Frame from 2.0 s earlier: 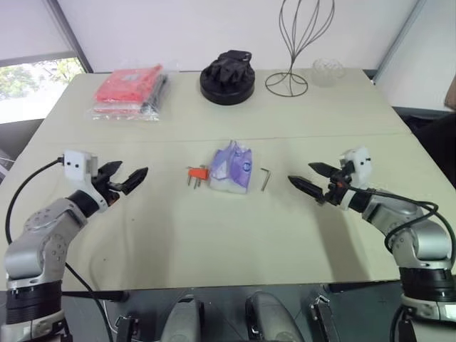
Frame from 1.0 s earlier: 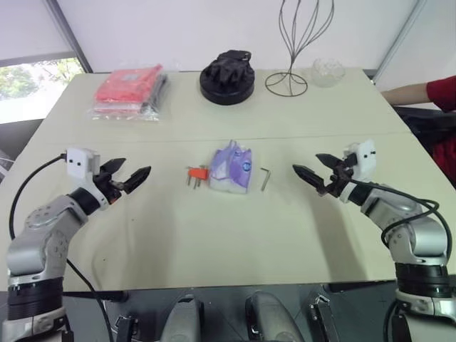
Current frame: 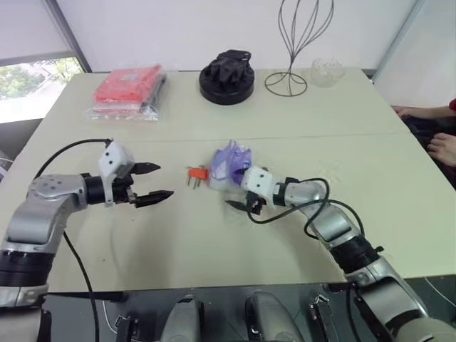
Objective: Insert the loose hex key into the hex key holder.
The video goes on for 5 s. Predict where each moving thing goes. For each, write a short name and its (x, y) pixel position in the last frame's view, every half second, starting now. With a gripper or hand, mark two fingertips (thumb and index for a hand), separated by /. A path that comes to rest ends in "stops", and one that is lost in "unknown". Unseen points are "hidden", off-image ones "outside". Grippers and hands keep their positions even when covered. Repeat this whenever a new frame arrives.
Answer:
purple tissue pack: (231, 170) (227, 165) (330, 113) (359, 143) (358, 143) (358, 143) (354, 142) stops
orange hex key holder: (198, 175) (198, 175) (198, 175) (192, 175) (192, 175) (192, 175) (190, 175) (185, 177) (185, 177) (187, 177) (213, 121)
left gripper: (160, 167)/(174, 192) (160, 167)/(176, 191) (166, 166)/(183, 189) (170, 165)/(187, 186) (156, 157)/(174, 177) (138, 154)/(155, 177) (144, 165)/(162, 186) (141, 167)/(161, 187) (142, 166)/(162, 185) (144, 164)/(165, 183) (177, 123)/(191, 139)
right gripper: (225, 201)/(234, 172) (228, 181)/(232, 170) (321, 122)/(331, 113) (349, 143)/(367, 133) (317, 144)/(348, 130) (207, 178)/(222, 155) (196, 183)/(210, 161) (190, 184)/(197, 170) (188, 184)/(196, 170) (192, 183)/(195, 171) (220, 110)/(223, 125)
hand on the left: (398, 114)/(393, 108) (395, 108)/(390, 105) (397, 110)/(392, 107) (389, 107)/(385, 104) (388, 106)/(384, 104) (390, 108)/(385, 105) (385, 103)/(380, 103) (381, 100)/(375, 101) (382, 100)/(375, 101) (383, 100)/(378, 100) (380, 97)/(375, 98)
hand on the right: (436, 135)/(430, 141) (400, 108)/(393, 107) outside outside outside outside outside outside outside outside outside

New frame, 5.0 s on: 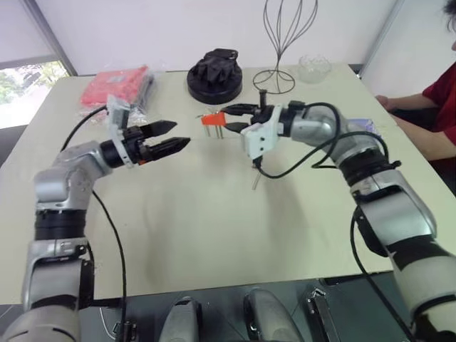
orange hex key holder: (213, 121) (208, 118) (209, 124) (211, 127) (206, 128) (197, 145) (200, 159) (197, 160) (198, 136) (224, 115) (226, 115)
silver hex key: (258, 177) (258, 177) (258, 177) (258, 177) (260, 177) (260, 177) (261, 177) (256, 180) (260, 43) (238, 60) (233, 69)
left gripper: (177, 123)/(191, 139) (197, 109)/(215, 128) (212, 118)/(220, 127) (219, 122)/(224, 127) (213, 123)/(218, 128) (204, 141)/(210, 146) (206, 155)/(212, 160) (202, 156)/(209, 162) (205, 133)/(211, 138) (231, 110)/(237, 115) (233, 110)/(239, 115)
right gripper: (220, 110)/(223, 125) (216, 106)/(219, 123) (217, 112)/(219, 128) (218, 115)/(220, 131) (227, 116)/(231, 149) (252, 170)/(271, 148) (252, 181)/(260, 158) (257, 181)/(259, 176) (258, 44)/(262, 42) (236, 61)/(241, 60) (231, 71)/(236, 69)
hand on the right: outside outside outside outside outside (393, 93)/(383, 102) (405, 128)/(410, 137) (408, 138)/(412, 145) (417, 143)/(421, 150) outside outside

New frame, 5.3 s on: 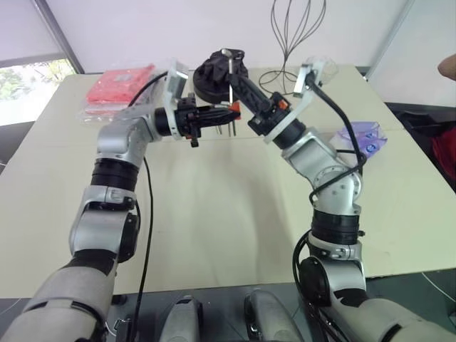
orange hex key holder: (227, 114) (228, 114) (228, 114) (227, 115) (229, 118) (229, 121) (224, 126) (224, 128) (223, 123) (212, 136) (197, 169)
silver hex key: (230, 74) (233, 75) (234, 76) (234, 78) (236, 85) (235, 93) (233, 100) (233, 106) (230, 117) (219, 140) (204, 171)
left gripper: (234, 110)/(240, 115) (235, 109)/(241, 114) (235, 109)/(241, 114) (234, 110)/(240, 115) (236, 112)/(242, 117) (236, 116)/(242, 121) (232, 122)/(237, 127) (232, 124)/(237, 129) (231, 119)/(236, 124) (219, 132)/(224, 137) (202, 162)/(211, 171)
right gripper: (229, 76)/(234, 74) (231, 76)/(236, 74) (232, 77)/(237, 75) (232, 79)/(237, 77) (233, 83)/(238, 81) (233, 89)/(238, 87) (231, 95)/(236, 93) (232, 101)/(236, 98) (225, 115)/(237, 109) (234, 139)/(249, 127) (240, 152)/(255, 137)

